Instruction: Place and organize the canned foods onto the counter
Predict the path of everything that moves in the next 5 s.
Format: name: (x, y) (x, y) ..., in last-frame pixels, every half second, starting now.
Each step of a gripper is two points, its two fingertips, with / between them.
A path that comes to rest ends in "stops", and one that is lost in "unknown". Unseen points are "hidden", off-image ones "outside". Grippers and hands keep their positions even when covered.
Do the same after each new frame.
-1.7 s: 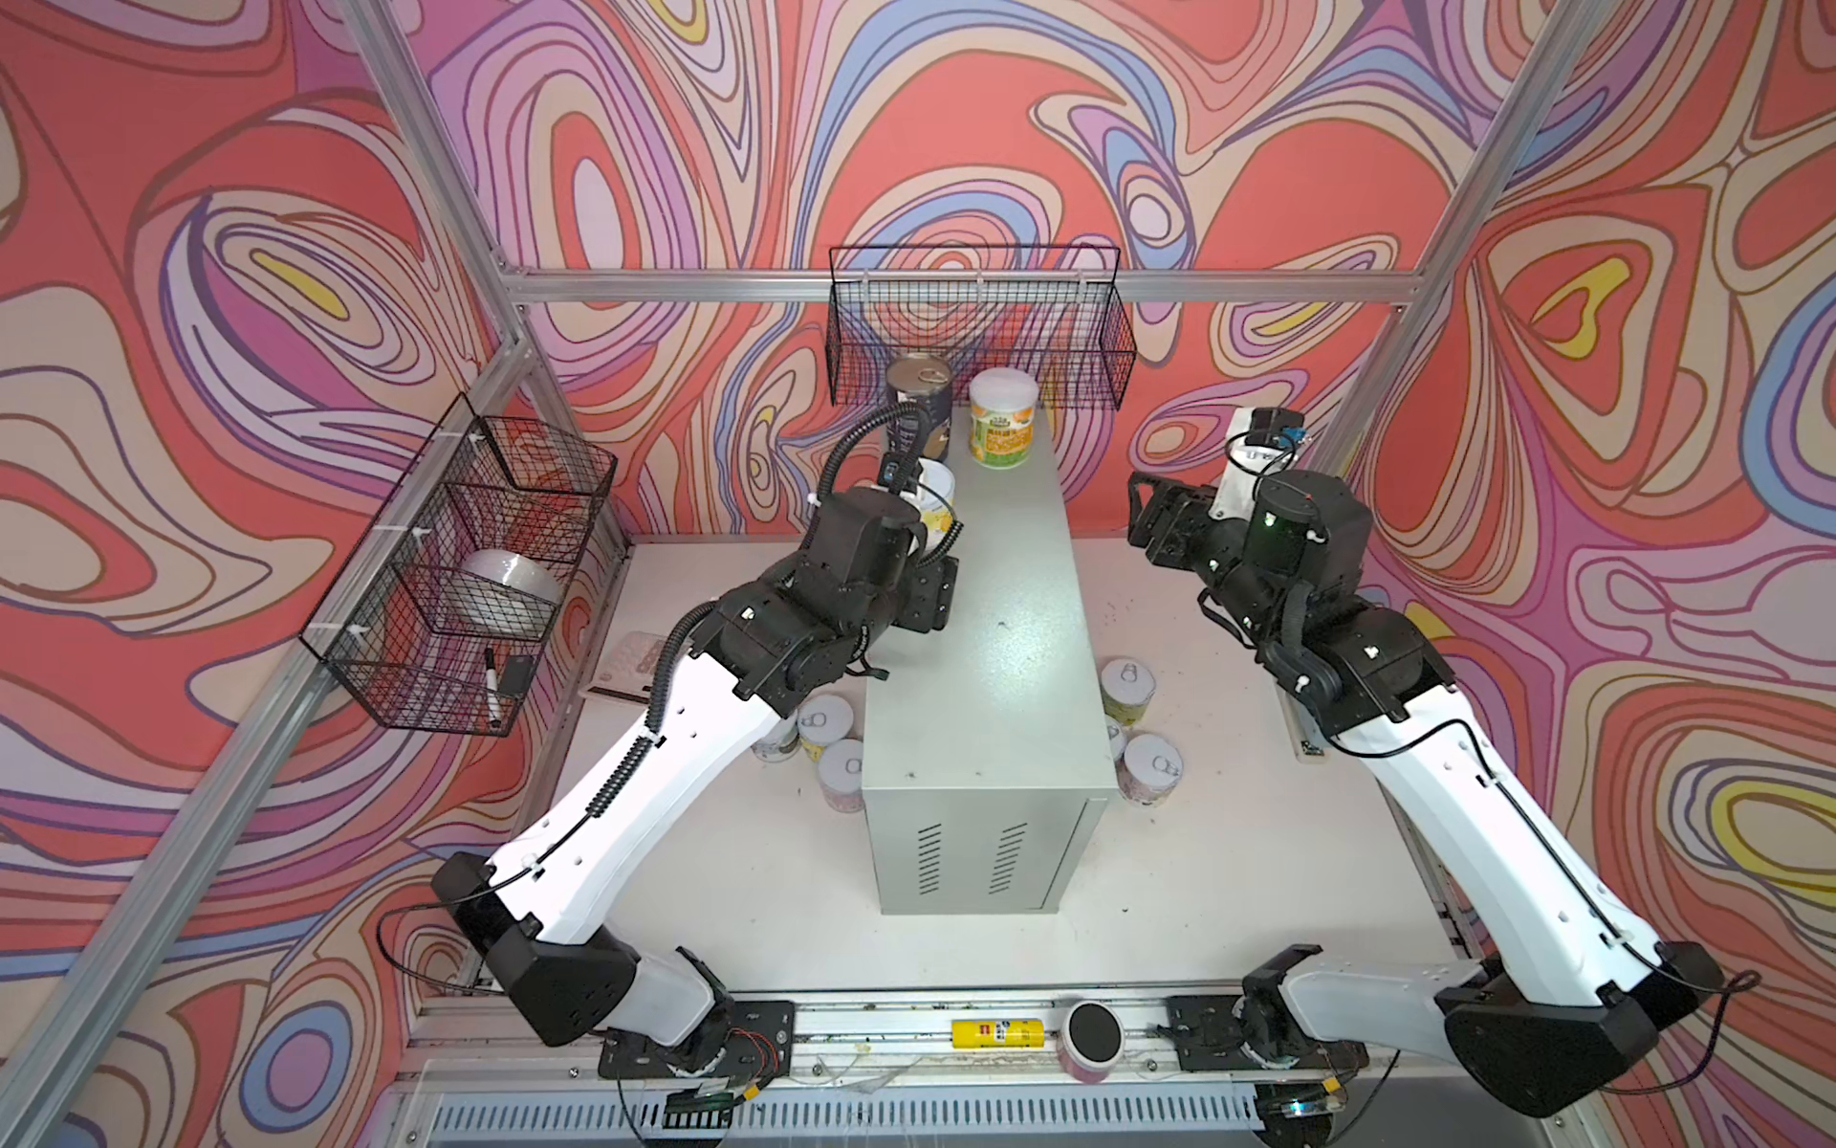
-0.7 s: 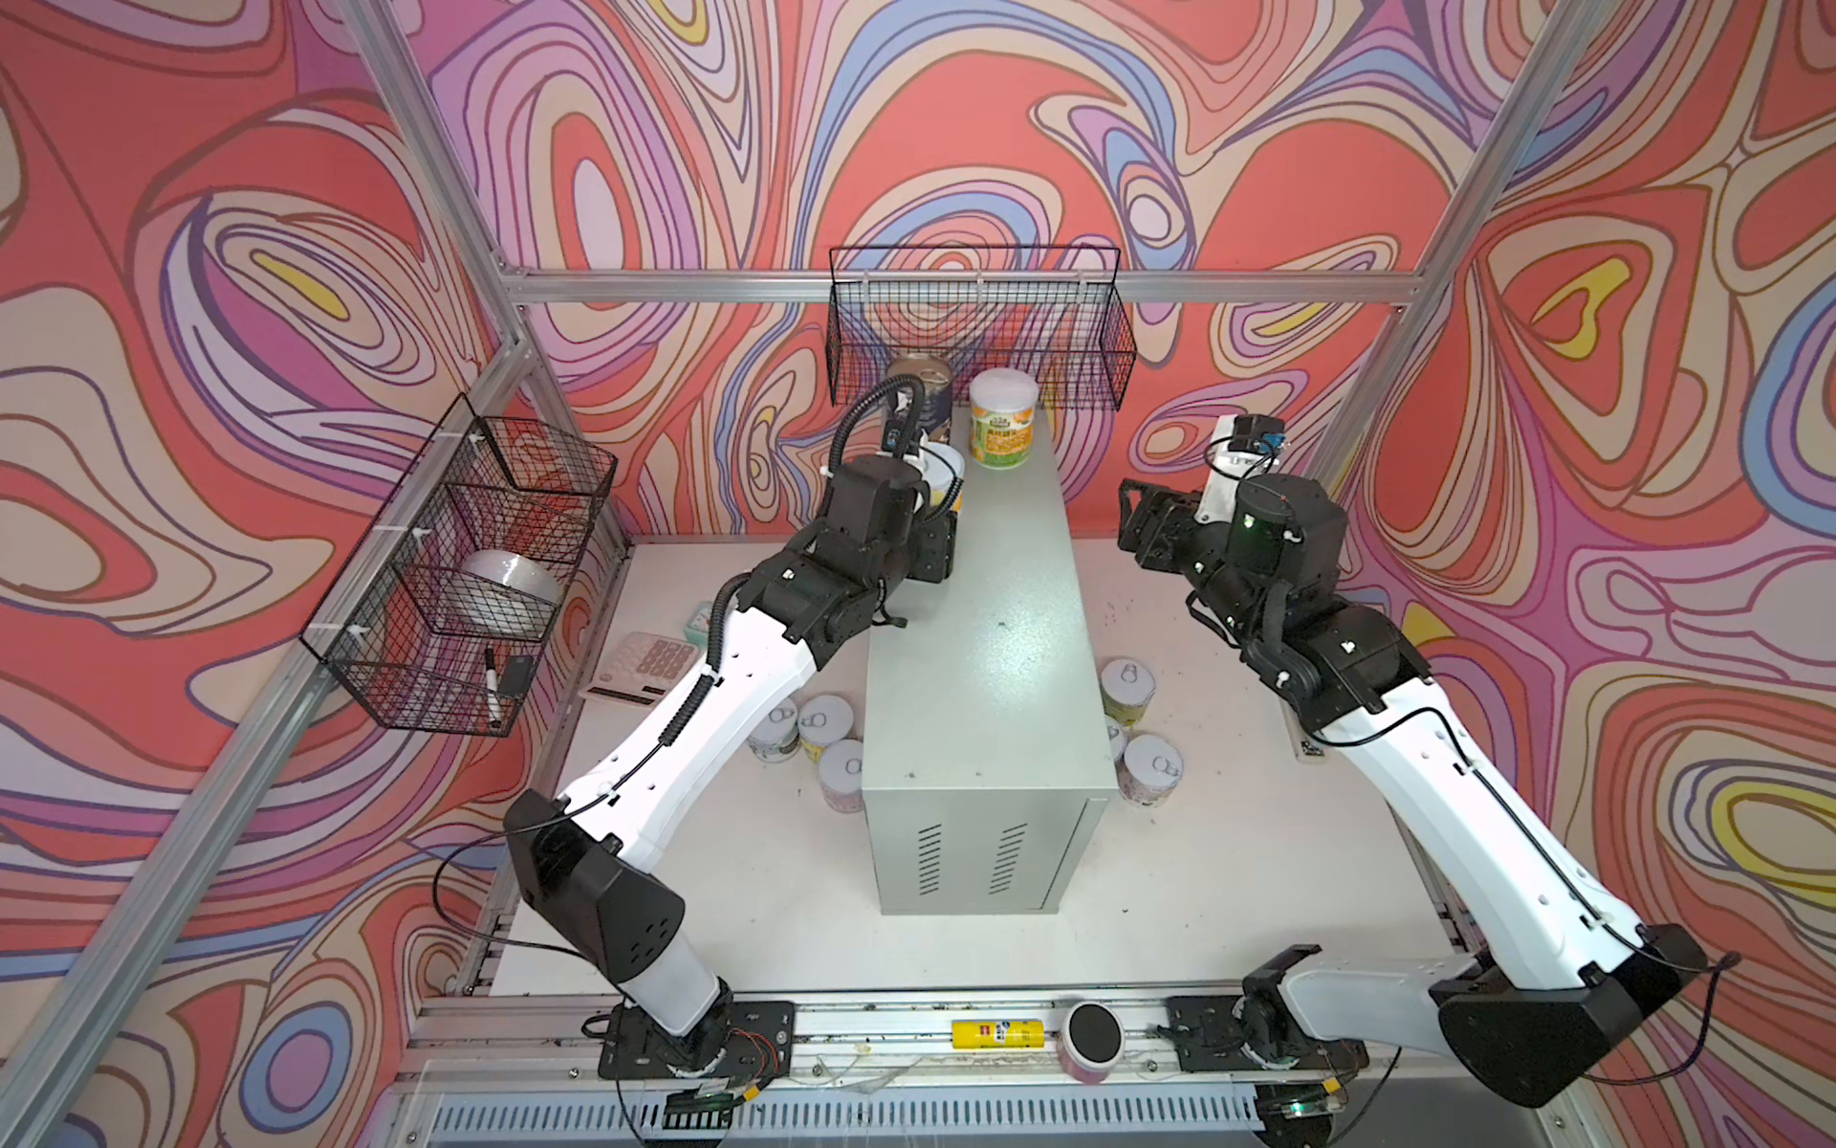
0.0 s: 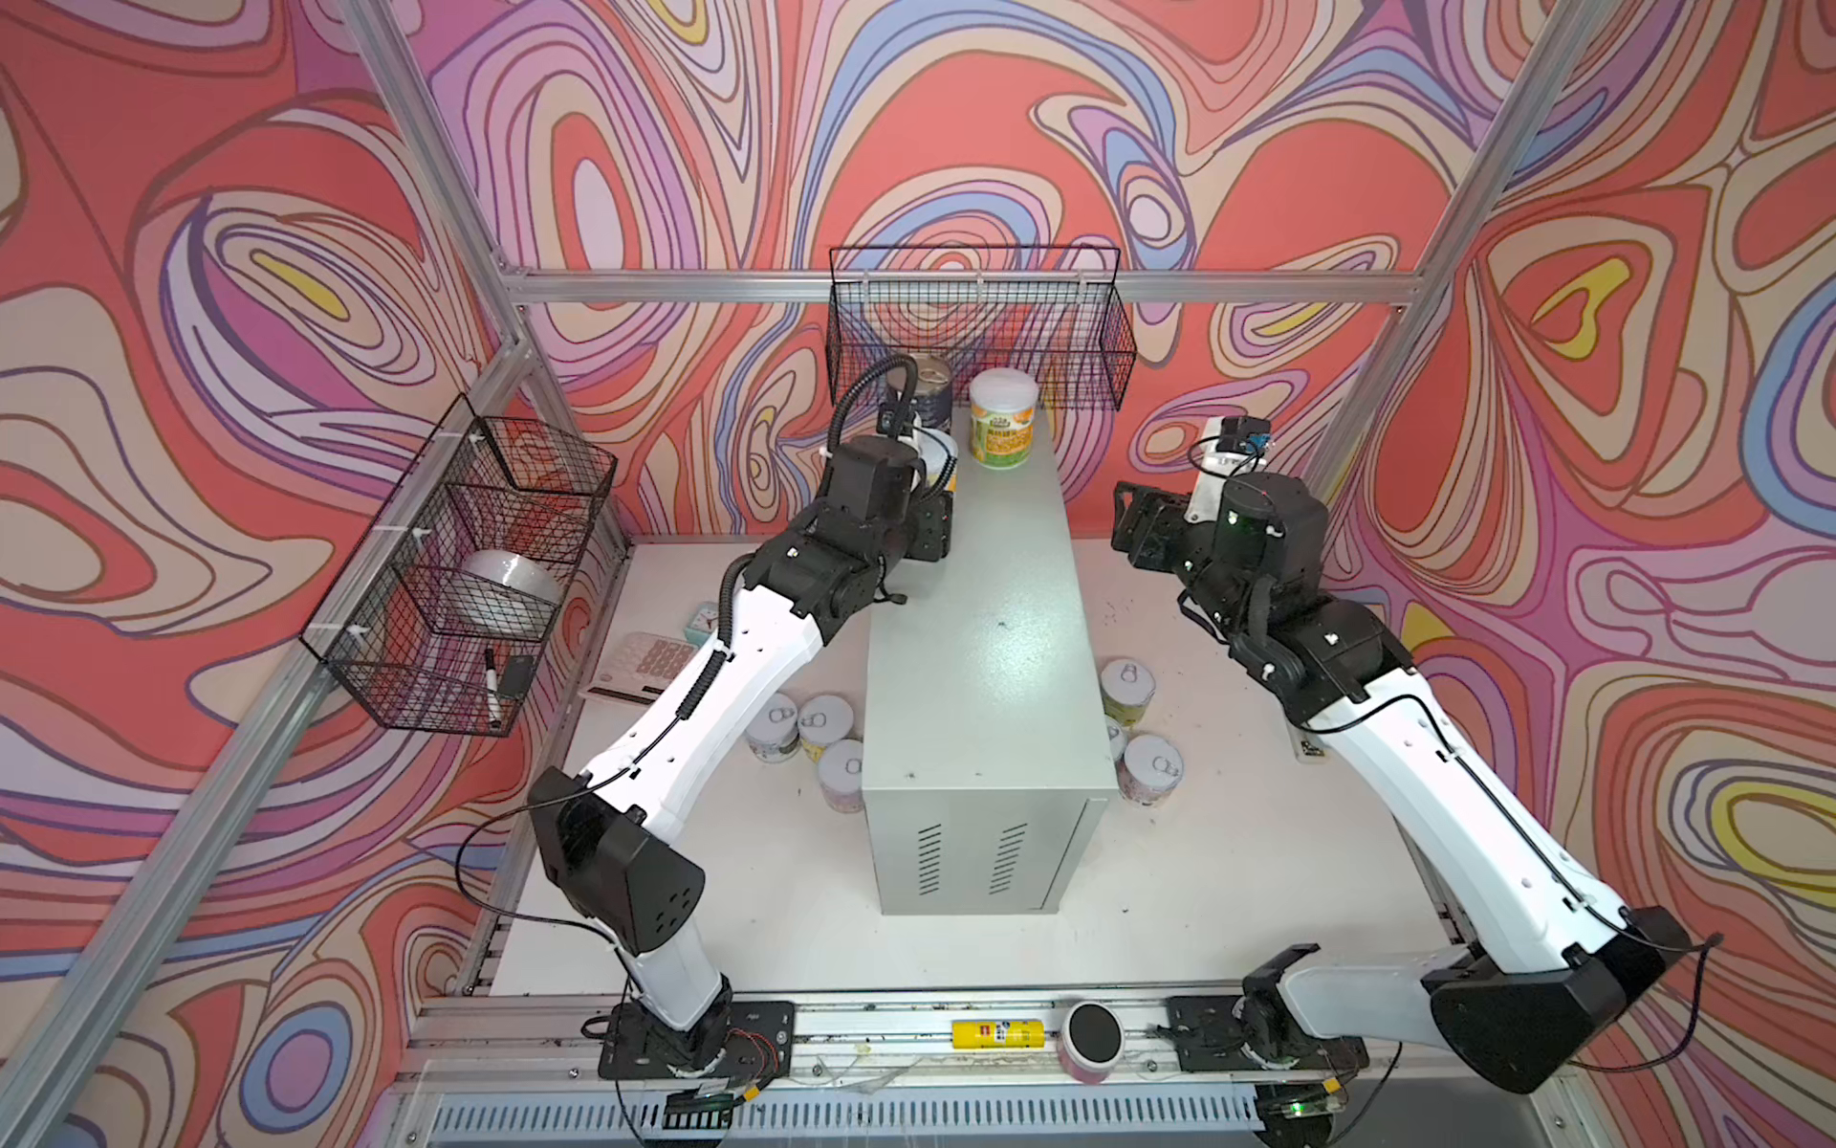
robot's left gripper: (892, 494)/(946, 501) (884, 488)/(957, 497) (871, 503)/(960, 525) (760, 597)/(859, 610) (721, 706)/(809, 706) (748, 725)/(828, 721) (784, 727)/(858, 724) (795, 726)/(866, 723) (797, 725)/(867, 722) (799, 726)/(869, 723) (799, 704)/(870, 702)
robot's right gripper: (1120, 486)/(1182, 498) (1120, 494)/(1182, 504) (1160, 571)/(1230, 582) (1150, 700)/(1221, 712) (1132, 748)/(1190, 762) (1133, 778)/(1188, 795) (1125, 773)/(1178, 793) (1133, 767)/(1189, 792) (1137, 750)/(1189, 771) (1140, 752)/(1192, 774) (1163, 722)/(1220, 742)

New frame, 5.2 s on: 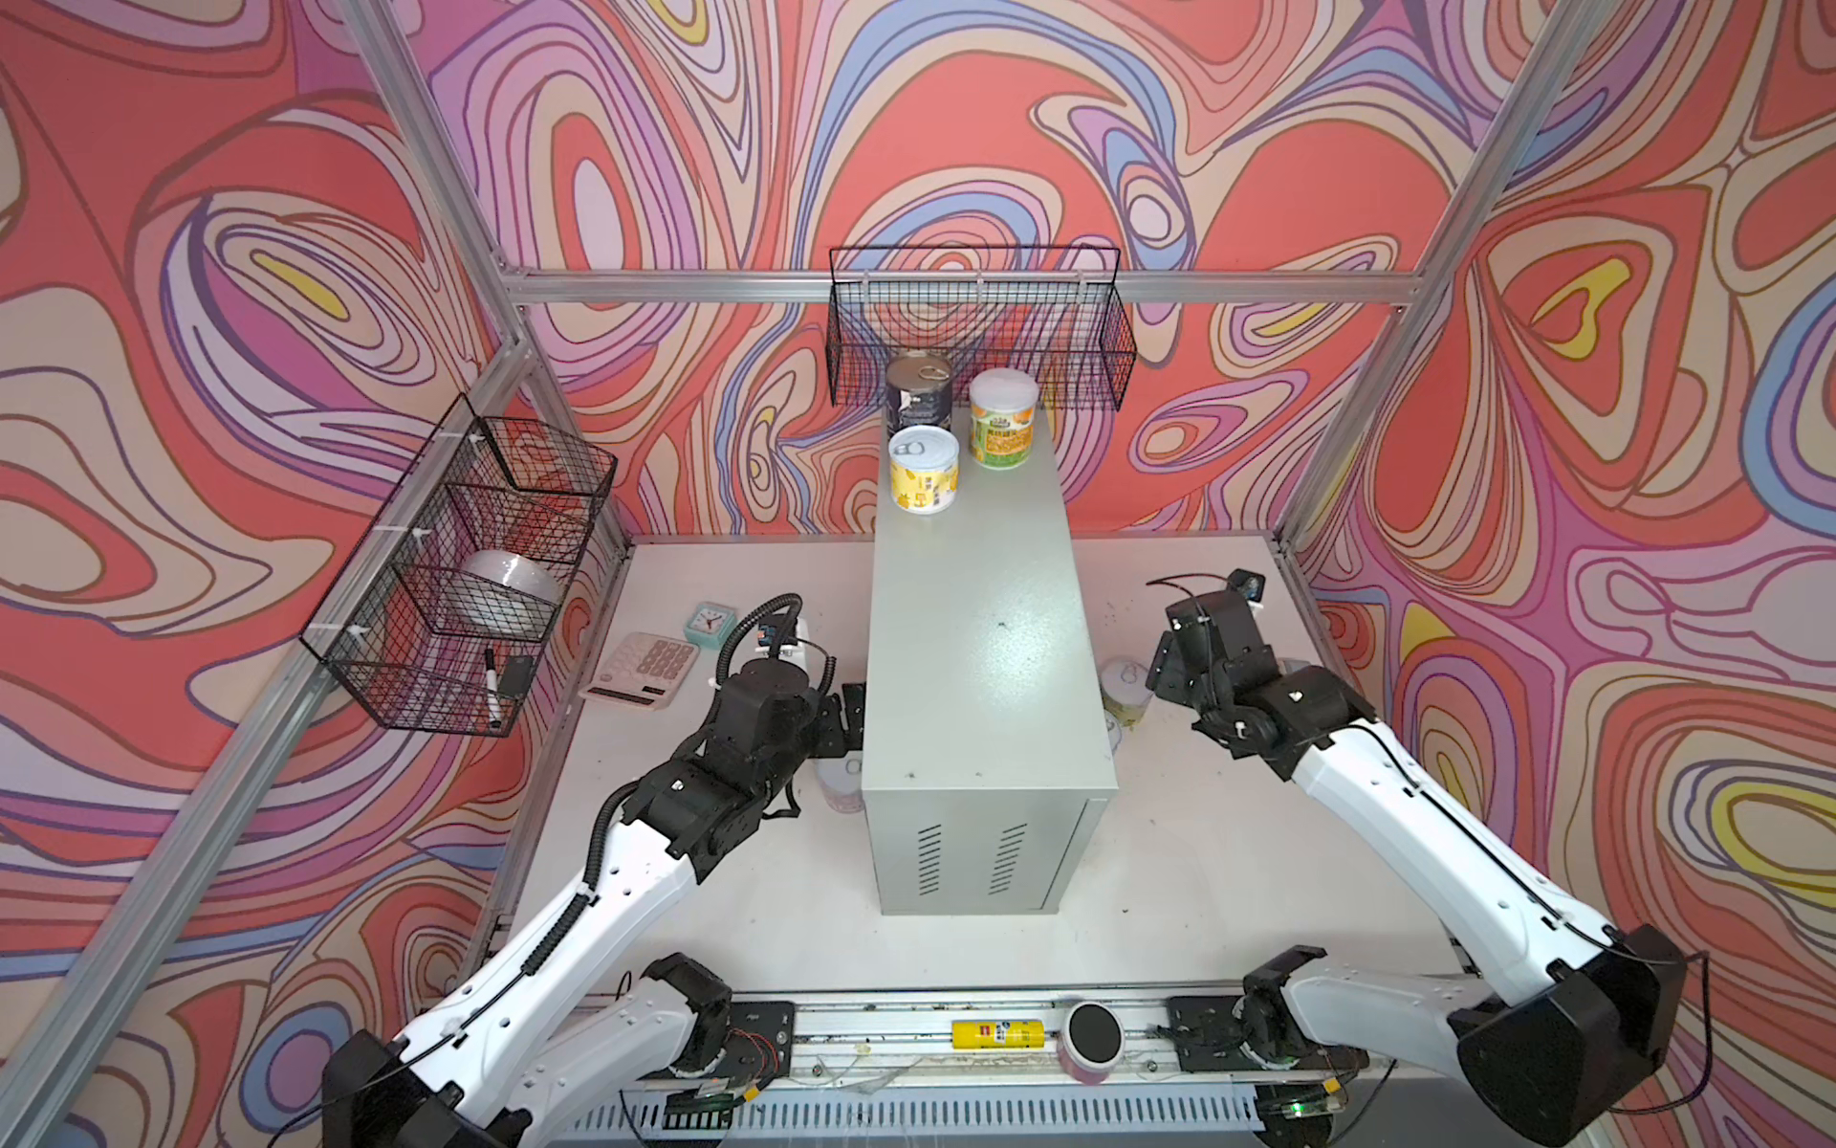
pink-label can: hidden hidden (1159, 499) (1102, 482) (1041, 497) stops
robot's left gripper: (795, 690)/(867, 687) (776, 689)/(850, 685) (770, 687)/(845, 681) (771, 684)/(846, 679) (773, 681)/(848, 676) (776, 682)/(850, 678) (773, 682)/(848, 678) (771, 680)/(846, 676) (760, 668)/(837, 662) stops
robot's right gripper: (1170, 653)/(1231, 670) (1147, 536)/(1214, 537) (1133, 488)/(1201, 487) (1072, 478)/(1134, 475) (1014, 498)/(1074, 490) (1003, 507)/(1063, 497) (993, 498)/(1060, 489) (991, 474)/(1063, 463) (1093, 452)/(1172, 443) (1092, 529)/(1146, 518) (1052, 548)/(1099, 533)

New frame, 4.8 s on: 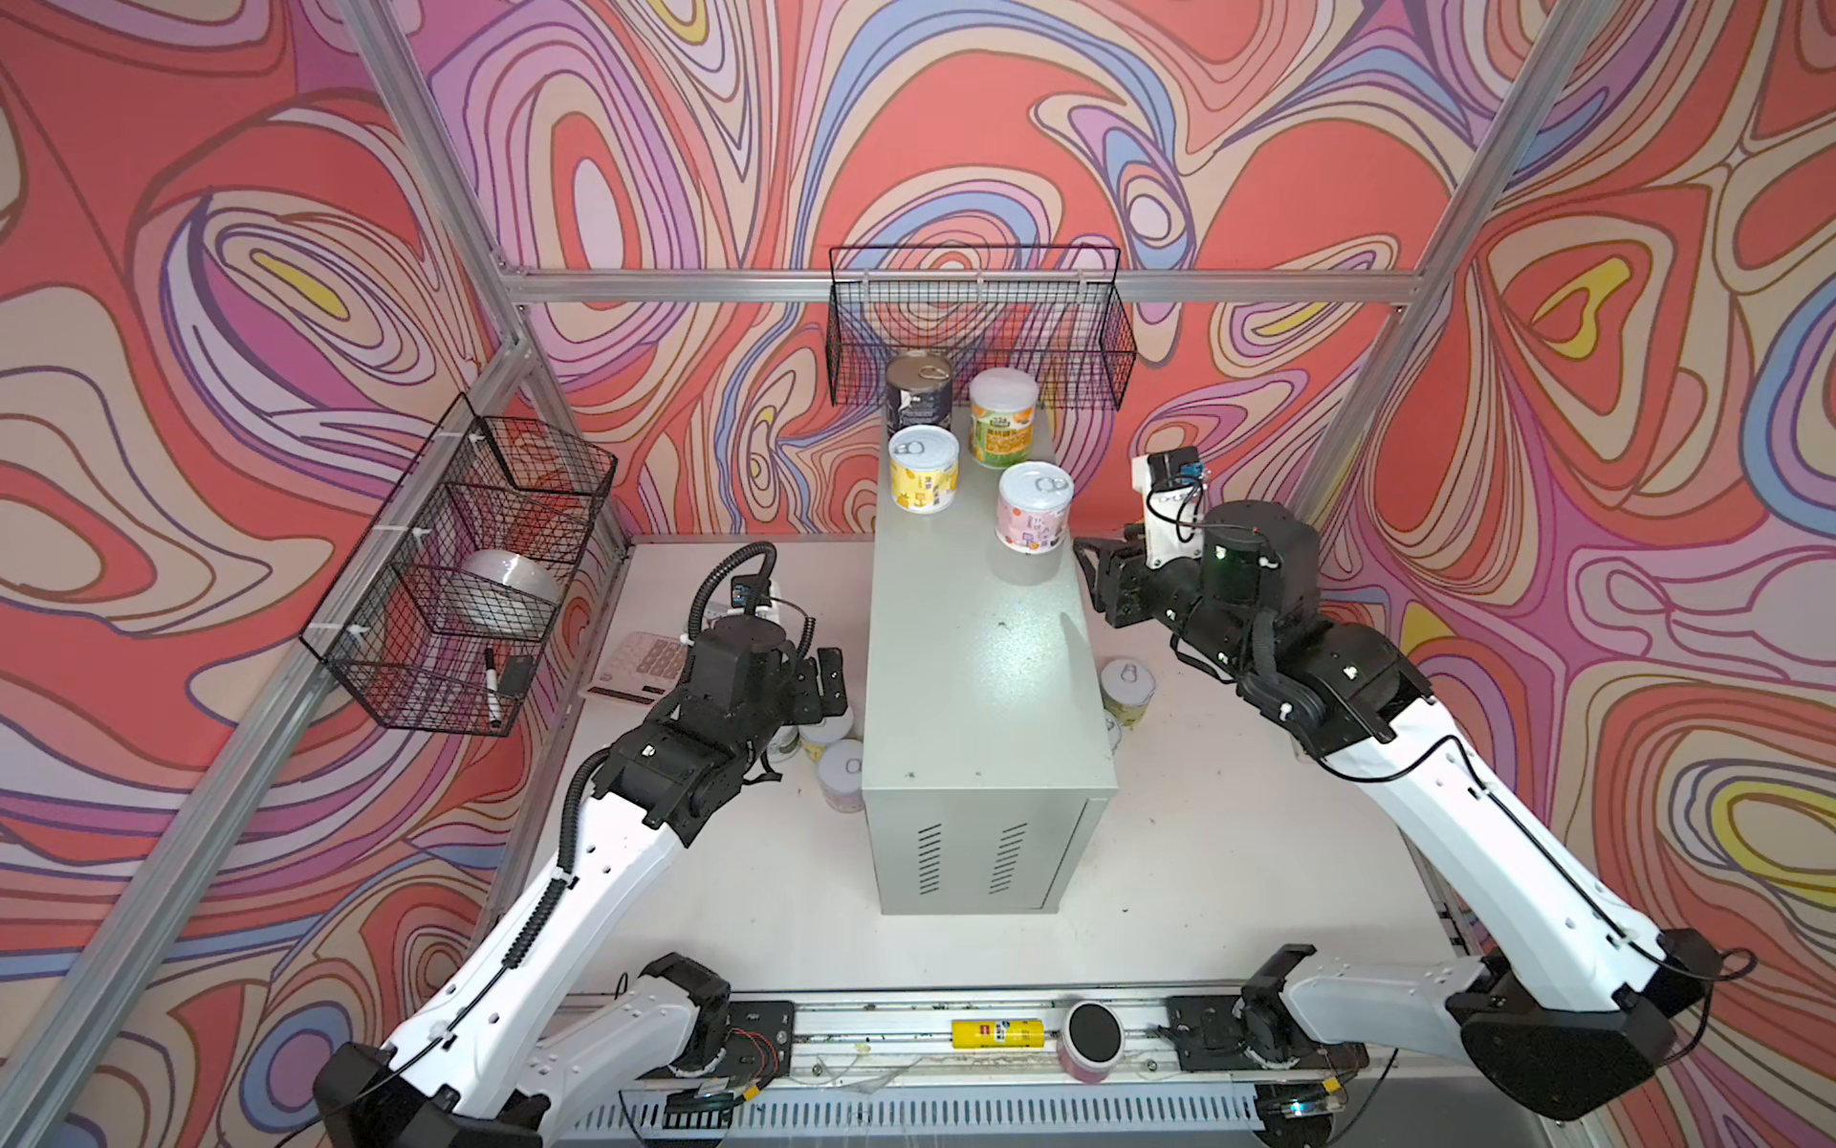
pink-label can: (1033, 508) (1031, 506) (1025, 500) (1014, 487) (1007, 476) stops
robot's left gripper: (761, 660)/(838, 656) (770, 656)/(845, 652) (772, 659)/(847, 655) (772, 658)/(847, 654) (773, 659)/(847, 654) (770, 676)/(846, 672) (771, 686)/(843, 680) (772, 683)/(845, 678) (767, 685)/(840, 678) (764, 733)/(833, 722) (728, 761)/(802, 739)
robot's right gripper: (1076, 542)/(1121, 532) (1031, 545)/(1079, 528) (1014, 532)/(1060, 515) (1001, 517)/(1045, 503) (995, 510)/(1039, 496) (1018, 526)/(1070, 510) (1027, 518)/(1064, 509) (1015, 503)/(1051, 495) (1046, 499)/(1089, 490) (1135, 595)/(1198, 594) (1105, 645)/(1161, 646)

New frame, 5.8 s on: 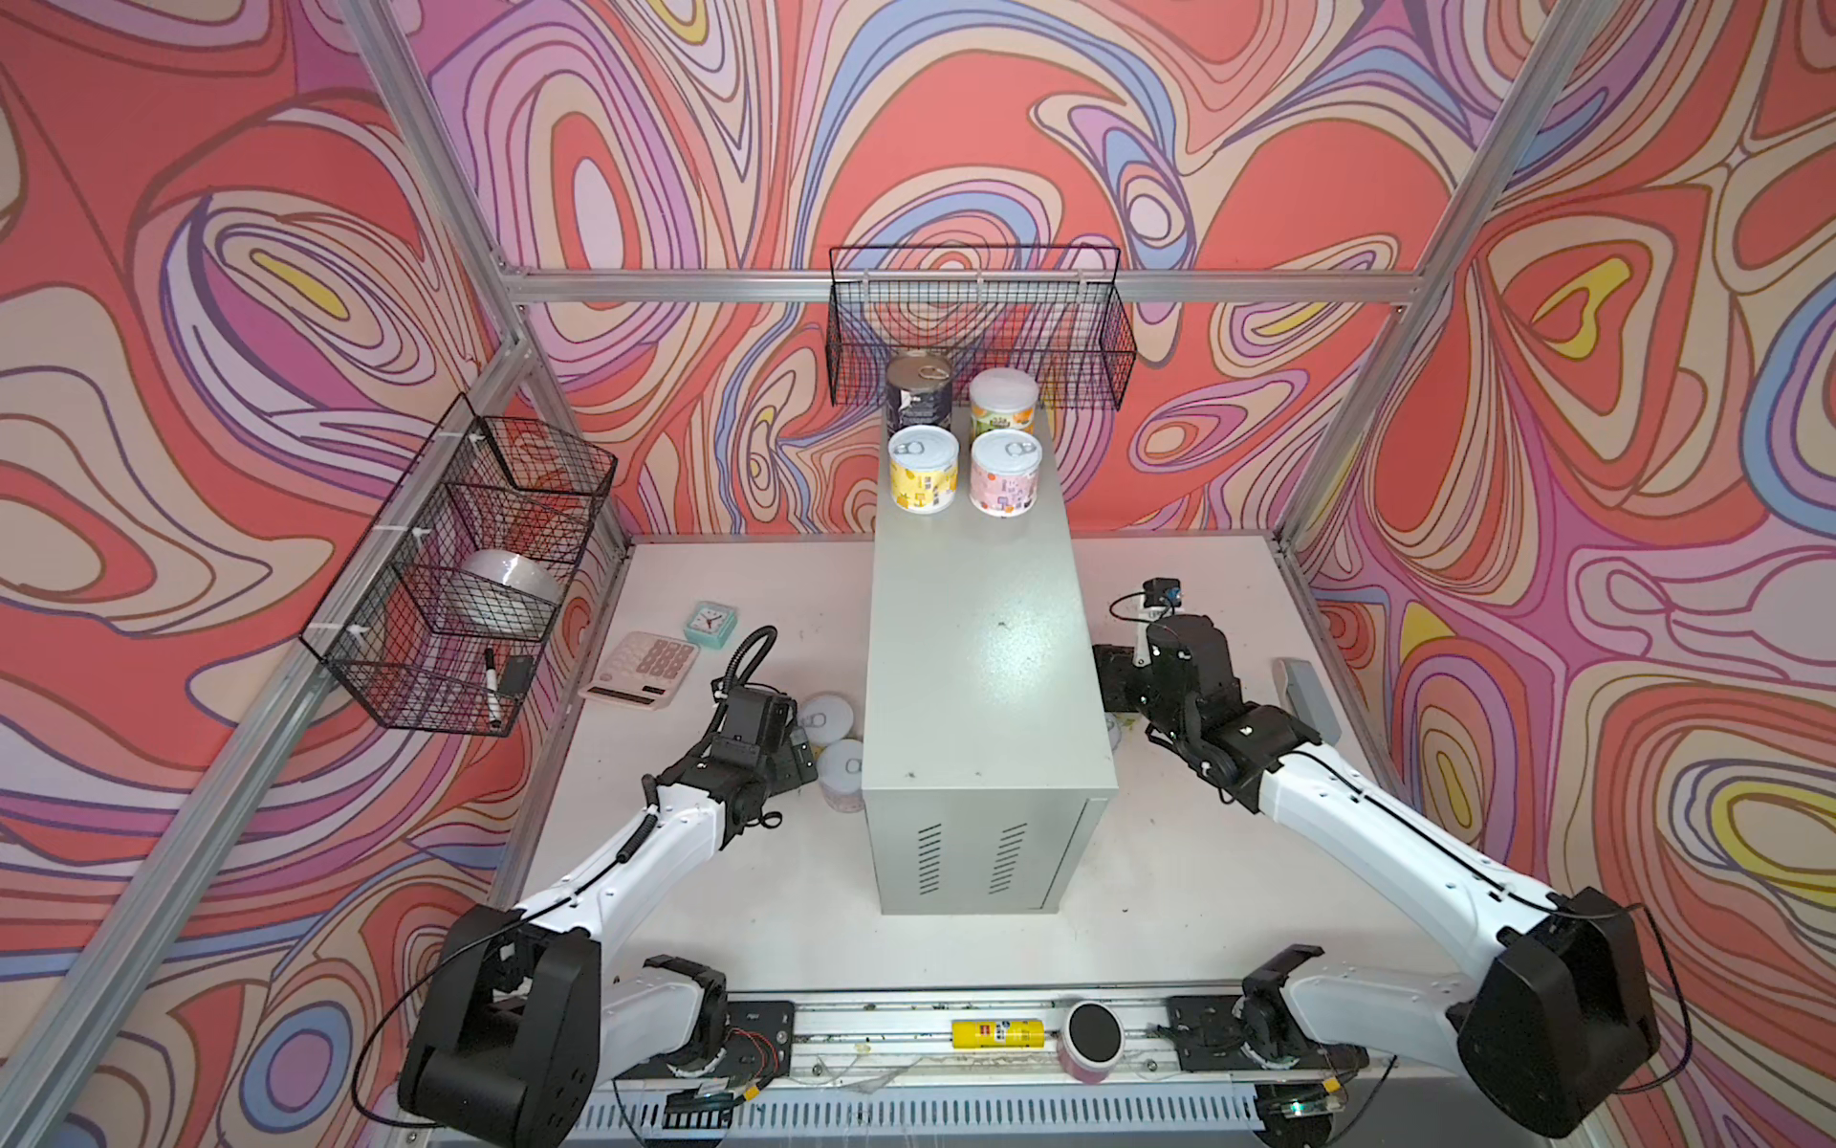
robot's left gripper: (727, 773)/(795, 751) (734, 758)/(799, 736) (736, 751)/(799, 729) (742, 735)/(802, 713) (749, 738)/(800, 719) (749, 736)/(798, 719) (737, 738)/(788, 723) (695, 663)/(756, 648) (672, 538)/(746, 531) (821, 489)/(889, 501) (877, 515)/(941, 533)
robot's right gripper: (1084, 652)/(1134, 653) (1080, 655)/(1130, 657) (1078, 656)/(1127, 658) (1074, 655)/(1120, 657) (1075, 654)/(1122, 655) (1075, 653)/(1122, 654) (1078, 646)/(1125, 648) (1096, 636)/(1144, 639) (1112, 609)/(1164, 613) (1125, 600)/(1178, 604) (1133, 598)/(1187, 601)

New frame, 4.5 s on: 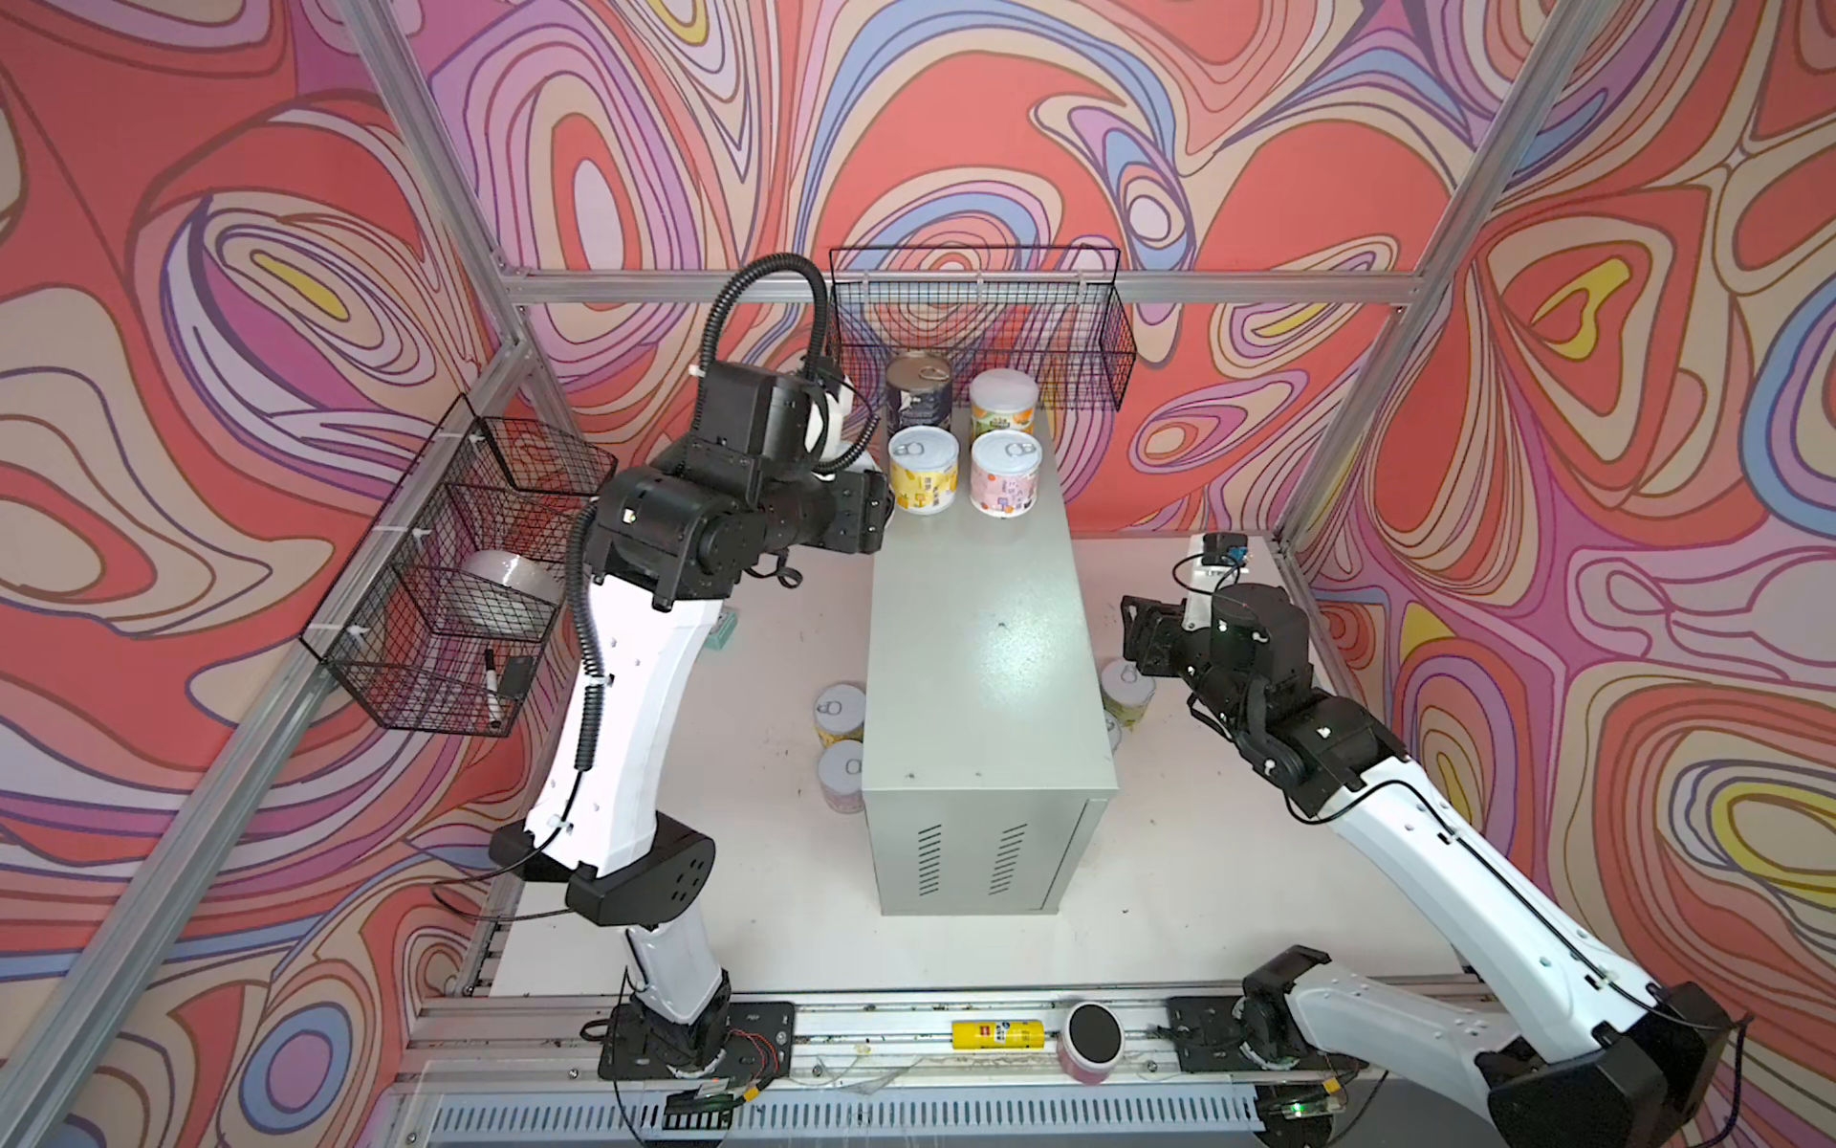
robot's left gripper: (821, 489)/(889, 501) (877, 515)/(942, 533) (892, 525)/(956, 545) (894, 518)/(957, 537) (888, 509)/(967, 532) (886, 440)/(966, 464) (824, 555)/(898, 575) (728, 616)/(826, 628) (721, 650)/(813, 653) (750, 679)/(832, 680) (760, 693)/(837, 693)
robot's right gripper: (1125, 600)/(1178, 604) (1133, 598)/(1187, 601) (1137, 596)/(1191, 600) (1130, 600)/(1184, 604) (1123, 602)/(1178, 606) (1114, 609)/(1170, 613) (1143, 613)/(1199, 618) (1138, 611)/(1199, 614) (1120, 632)/(1179, 637) (1122, 652)/(1177, 660) (1131, 672)/(1182, 684)

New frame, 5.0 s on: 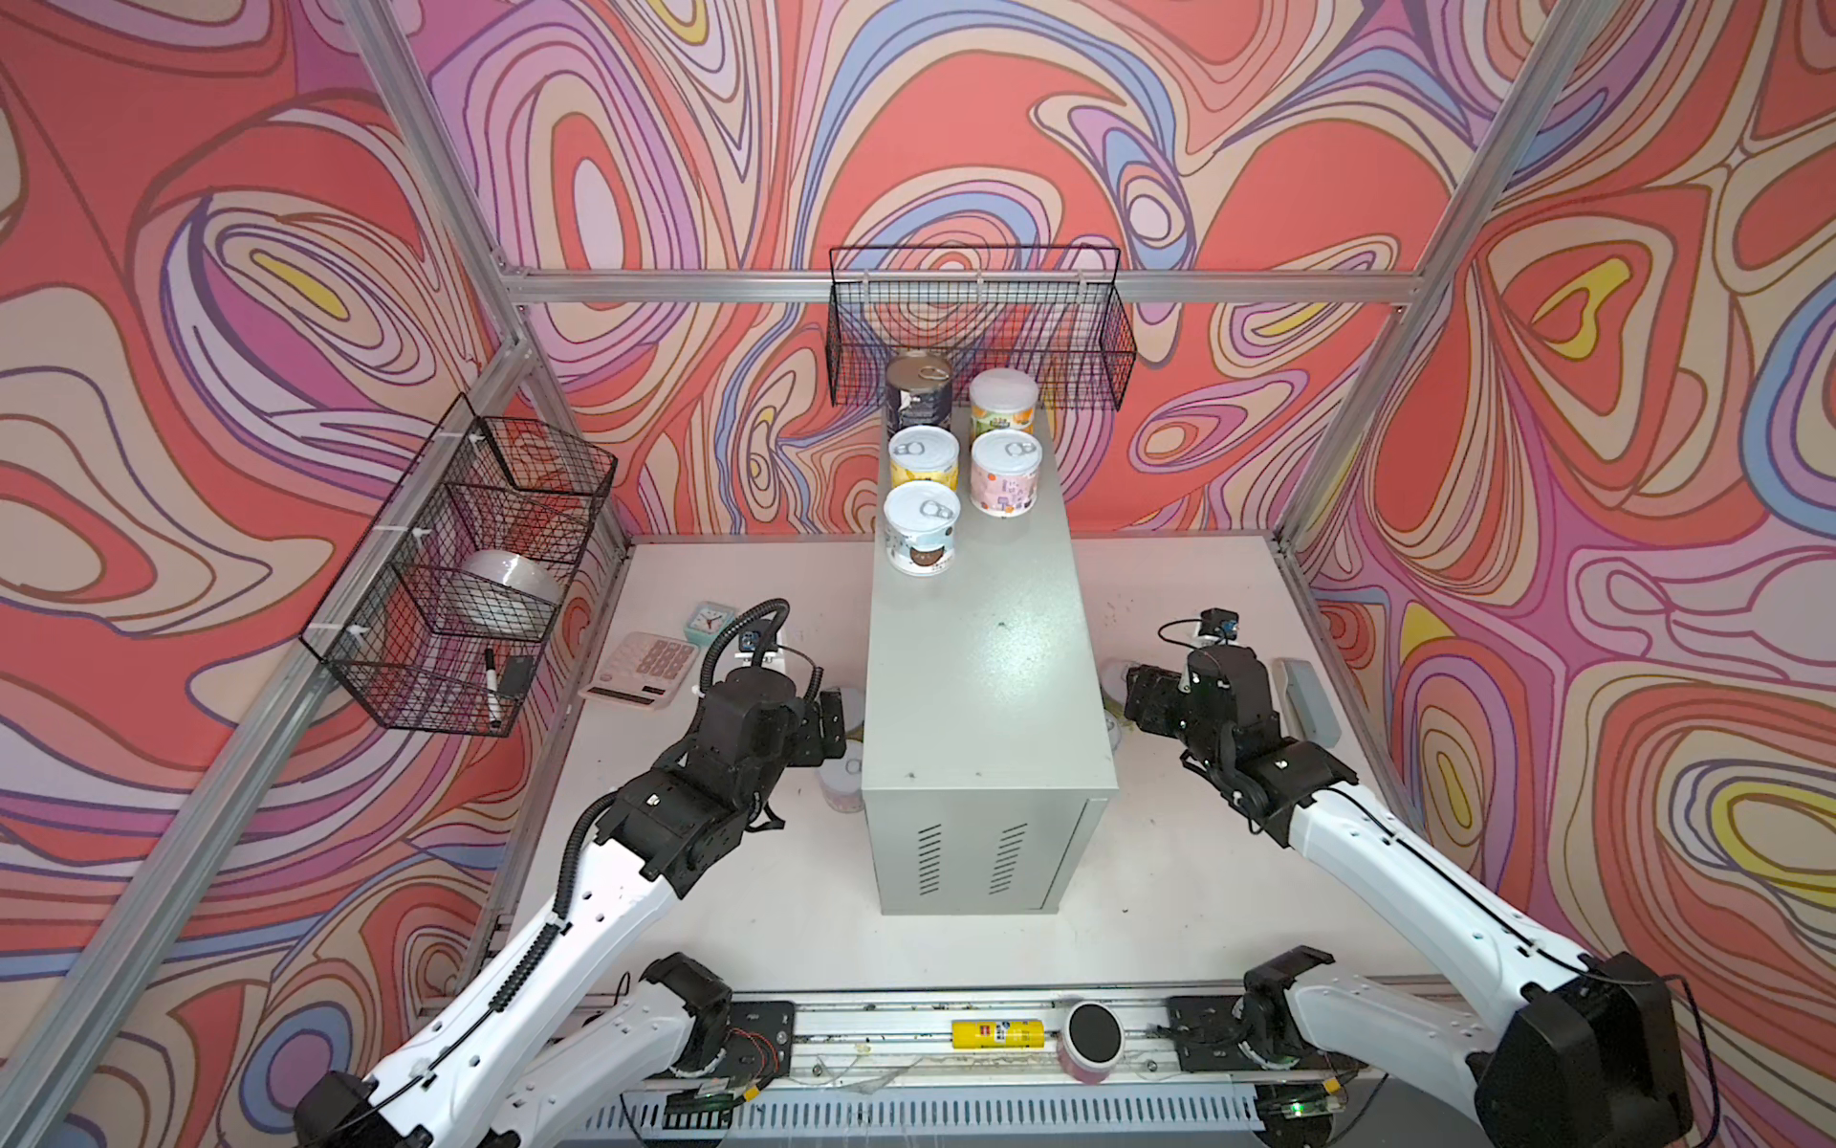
robot's left gripper: (760, 693)/(837, 693) (771, 718)/(842, 716) (778, 707)/(848, 705) (777, 703)/(847, 700) (776, 703)/(845, 700) (778, 705)/(847, 703) (776, 706)/(844, 703) (776, 706)/(844, 703) (773, 705)/(841, 701) (752, 705)/(821, 698) (724, 682)/(799, 671)
robot's right gripper: (1131, 672)/(1182, 684) (1129, 684)/(1181, 694) (1123, 678)/(1175, 689) (1104, 683)/(1155, 695) (1097, 682)/(1143, 697) (1097, 660)/(1146, 676) (1092, 646)/(1142, 660) (1089, 642)/(1138, 655) (1096, 644)/(1141, 656) (1132, 586)/(1184, 600) (1156, 522)/(1215, 535)

